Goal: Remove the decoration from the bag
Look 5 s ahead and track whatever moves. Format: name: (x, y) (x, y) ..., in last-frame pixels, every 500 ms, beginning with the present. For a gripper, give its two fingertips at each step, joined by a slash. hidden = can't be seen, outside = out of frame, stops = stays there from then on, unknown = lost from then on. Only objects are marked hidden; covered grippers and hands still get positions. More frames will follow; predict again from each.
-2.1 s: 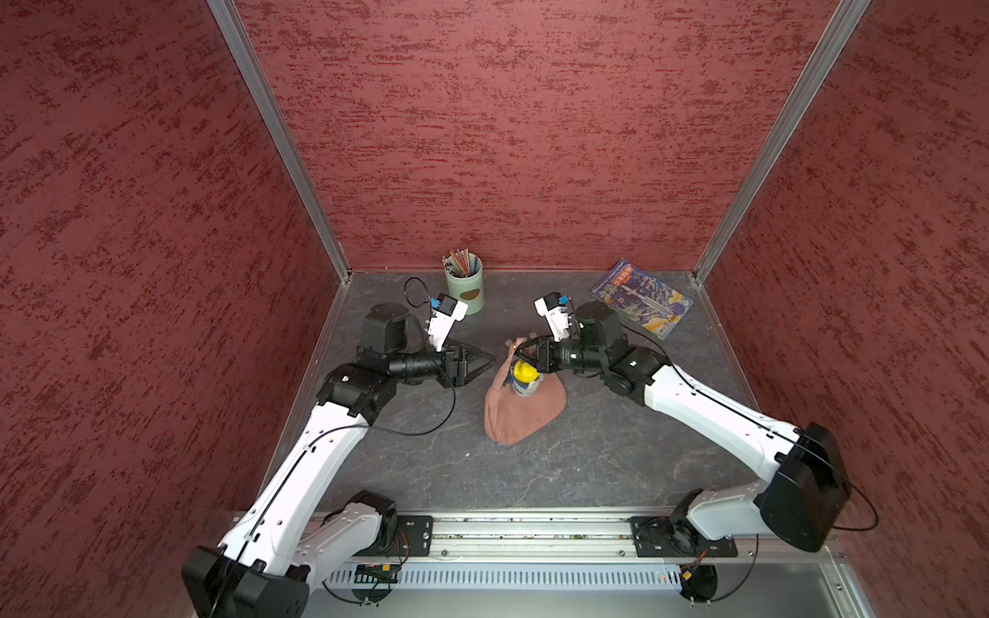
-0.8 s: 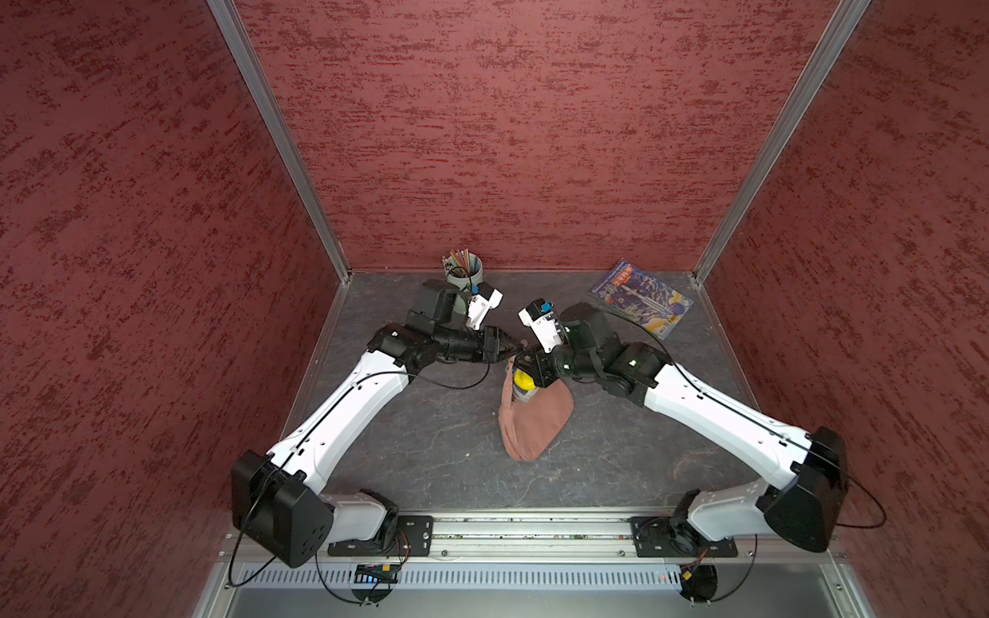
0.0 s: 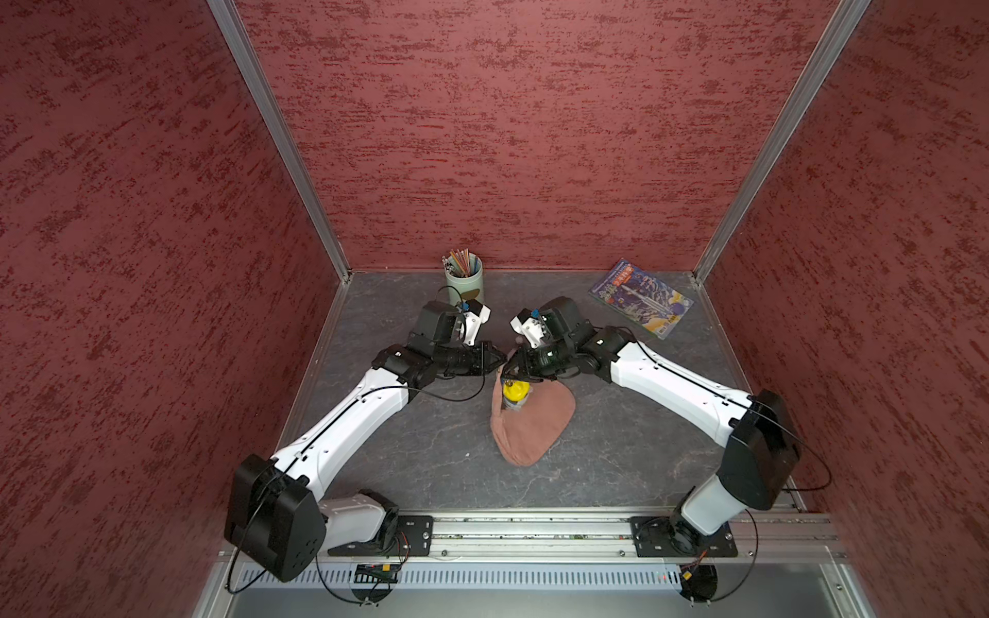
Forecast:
pink shoulder bag: (532, 416) (529, 413) (520, 411) (513, 416) (512, 433) (519, 439) (519, 453) (519, 462) stops
yellow and blue plush charm: (515, 392) (499, 391) hidden hidden (468, 365) hidden hidden hidden hidden hidden hidden
white cloud plush charm: hidden hidden hidden (510, 365) (515, 379) (522, 371) (525, 371) (525, 371) (519, 373) (514, 375) (525, 379)
robot's left gripper: (506, 359)/(507, 359) (501, 357)/(501, 357) (519, 371)/(519, 371) (479, 358)/(481, 357) (473, 381)/(489, 379) (517, 386)/(532, 396) (526, 377)/(536, 392) (534, 384)/(534, 386) (534, 380)/(535, 382) (519, 379)/(521, 380) (536, 367)/(544, 377)
robot's right gripper: (500, 375)/(502, 376) (492, 372)/(494, 373) (507, 360)/(509, 362) (526, 378)/(538, 382) (537, 402)/(551, 405) (528, 383)/(538, 387) (529, 386)/(539, 391) (538, 378)/(550, 385) (537, 375)/(545, 381) (541, 382)/(547, 385) (559, 423)/(574, 428)

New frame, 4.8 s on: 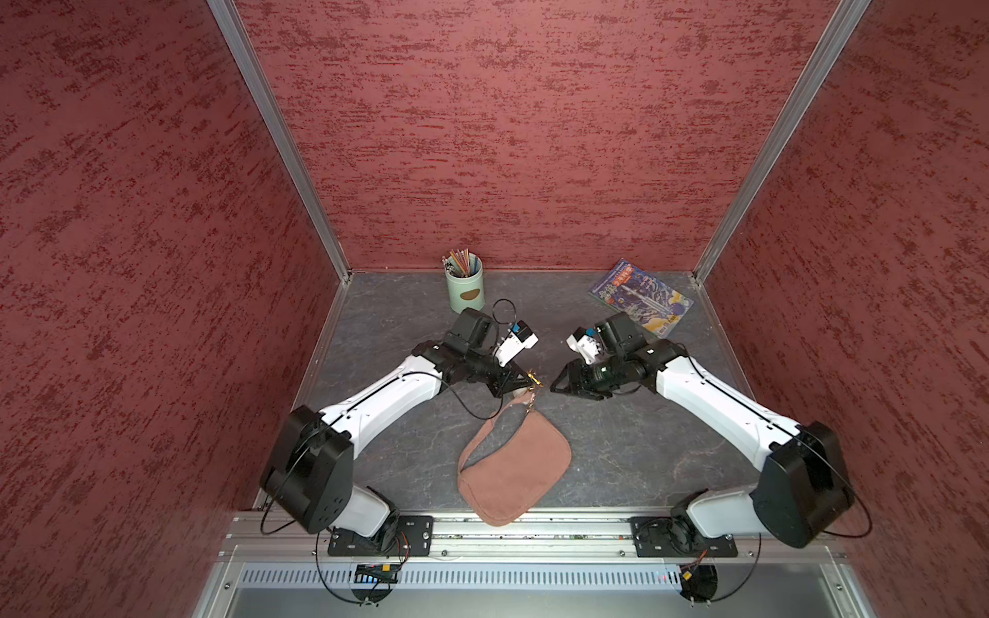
pink shoulder bag: (515, 462) (515, 463) (515, 463) (512, 450) (509, 436) (508, 431) (500, 433) (485, 435) (479, 431) stops
white cloud plush charm: (519, 379) (533, 379) (532, 379) (550, 380) (569, 381) (580, 381) (585, 379) (588, 375) (590, 374) (590, 382) (590, 389)
robot's left gripper: (530, 381)/(532, 382) (506, 380)/(523, 390) (465, 441)/(491, 445) (468, 446)/(473, 446) (459, 399)/(460, 399) (476, 371)/(495, 374) (540, 413)/(565, 425) (500, 439)/(519, 452) (501, 422)/(524, 430) (538, 403)/(560, 408) (519, 394)/(539, 396)
robot's right gripper: (552, 390)/(564, 393) (556, 430)/(569, 435) (551, 393)/(568, 397) (522, 376)/(540, 374) (570, 370)/(572, 370) (586, 370)/(603, 378) (581, 382)/(601, 385) (586, 383)/(600, 388) (583, 375)/(600, 378) (573, 380)/(582, 381) (578, 399)/(586, 401)

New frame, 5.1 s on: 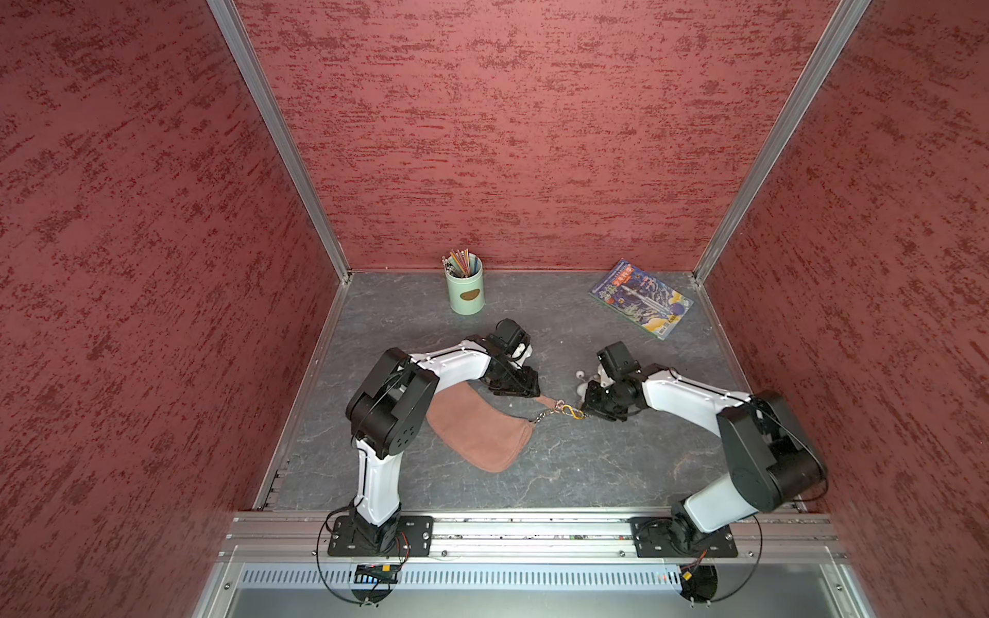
white cloud plush charm: (590, 391) (588, 394) (586, 398) (583, 403) (580, 420) (560, 426) (552, 423) (547, 419) (540, 415) (535, 417) (536, 428)
robot's left gripper: (518, 392)/(538, 394) (519, 386)/(540, 388) (527, 392)/(547, 395) (528, 395)/(548, 398) (532, 391)/(550, 397) (538, 390)/(546, 400) (532, 391)/(538, 414) (535, 393)/(537, 406) (534, 396)/(535, 399) (529, 403)/(529, 405) (528, 402)/(528, 405)
robot's right gripper: (582, 409)/(590, 412) (575, 401)/(587, 400) (570, 416)/(581, 414) (572, 417)/(573, 417) (562, 407)/(562, 407) (554, 398)/(554, 398) (547, 393)/(548, 392) (544, 395)/(545, 395) (545, 387)/(551, 384) (554, 396)/(562, 387) (539, 408)/(543, 392)

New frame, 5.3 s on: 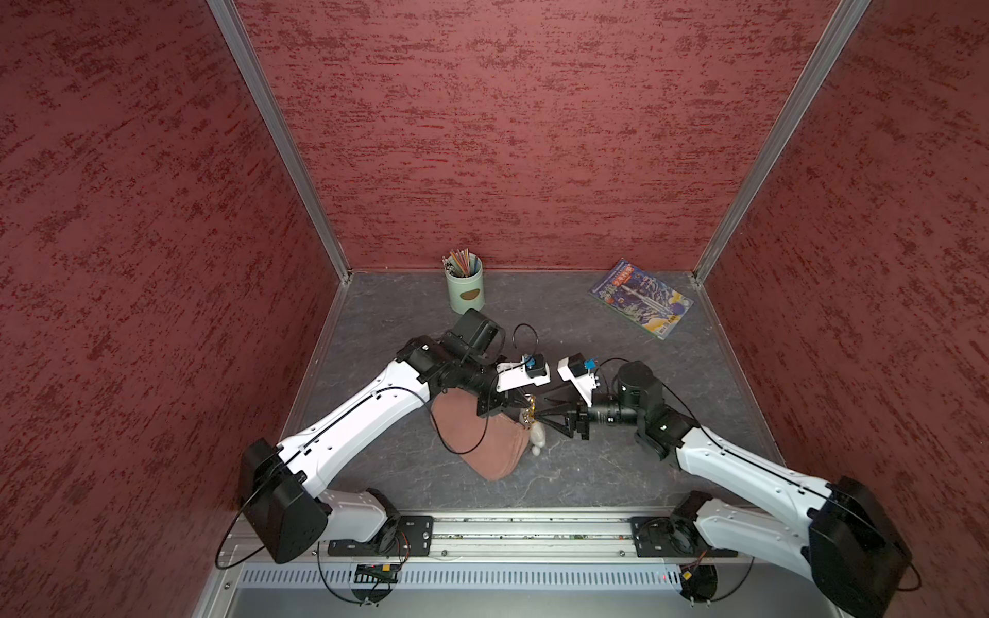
pink shoulder bag: (481, 431) (481, 431) (481, 431) (481, 431) (481, 431) (482, 429) (477, 421) (464, 406) stops
white cloud plush charm: (536, 434) (536, 435) (536, 436) (536, 435) (538, 430) (542, 419) (546, 407) (547, 384) stops
robot's left gripper: (528, 402)/(528, 405) (529, 403)/(529, 406) (529, 403)/(529, 406) (528, 403)/(528, 406) (527, 402)/(527, 404) (526, 397)/(527, 399) (512, 377)/(513, 379) (505, 355)/(506, 357) (501, 343)/(502, 344) (471, 324)/(493, 333) (396, 349)/(427, 347)
robot's right gripper: (533, 417)/(537, 401) (530, 415)/(533, 401) (530, 413)/(532, 404) (529, 411)/(531, 402) (530, 408)/(531, 404) (533, 393)/(534, 392) (544, 381)/(547, 380) (546, 346)/(551, 347) (548, 343)/(563, 345) (573, 351)/(592, 354) (638, 344)/(677, 352)

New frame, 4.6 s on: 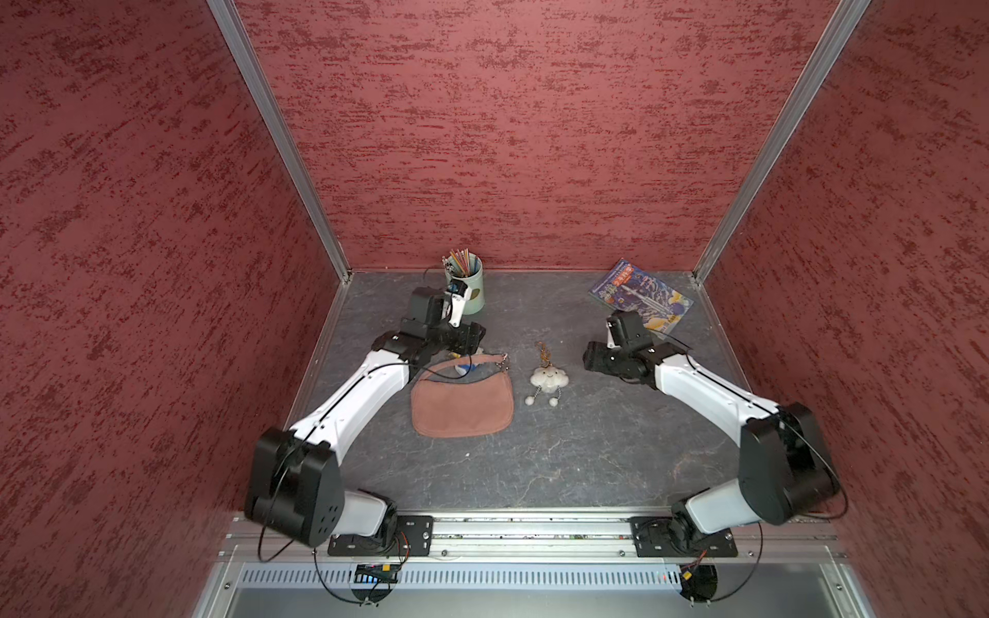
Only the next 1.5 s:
robot's left gripper: (460, 324)/(484, 331) (391, 349)/(423, 345) stops
robot's right gripper: (584, 357)/(609, 362) (648, 342)/(687, 351) (634, 341)/(671, 346) (635, 344)/(671, 348)

